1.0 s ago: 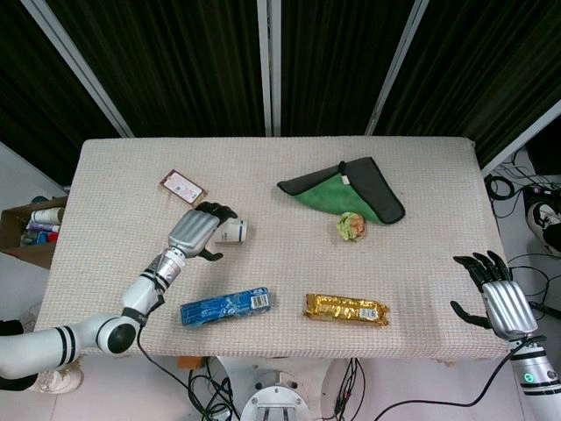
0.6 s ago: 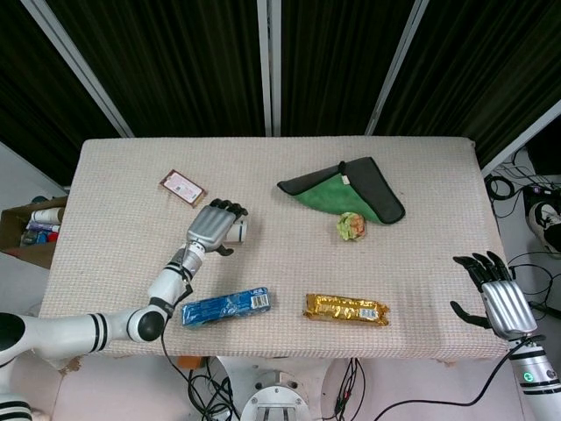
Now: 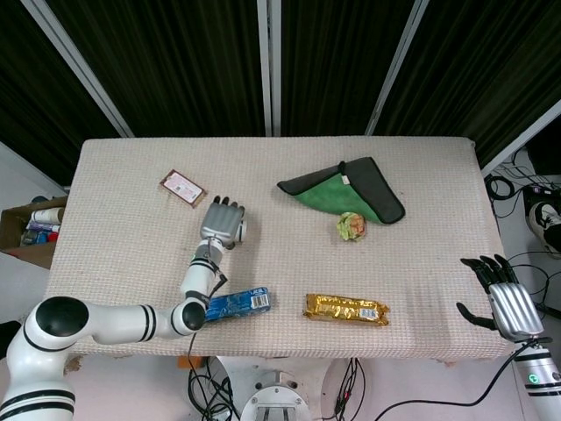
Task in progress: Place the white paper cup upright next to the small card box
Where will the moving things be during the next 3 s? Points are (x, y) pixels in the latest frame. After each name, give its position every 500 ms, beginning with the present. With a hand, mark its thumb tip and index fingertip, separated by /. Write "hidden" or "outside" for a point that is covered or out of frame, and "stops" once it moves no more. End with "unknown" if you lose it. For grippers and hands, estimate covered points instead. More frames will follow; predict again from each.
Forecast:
white paper cup: (231, 231) (233, 226) (239, 217) (224, 222) (208, 220) (201, 223) (201, 223)
left robot hand: (235, 244)/(242, 209) (238, 238)/(241, 208) (245, 228)/(240, 200) (233, 232)/(226, 205) (214, 231)/(212, 196) (180, 236)/(175, 198) (96, 257)/(90, 218)
right robot hand: (458, 304)/(461, 260) (460, 305)/(464, 261) (459, 304)/(463, 260) (459, 304)/(463, 260) (460, 304)/(464, 260) (460, 303)/(464, 259) (471, 294)/(475, 249)

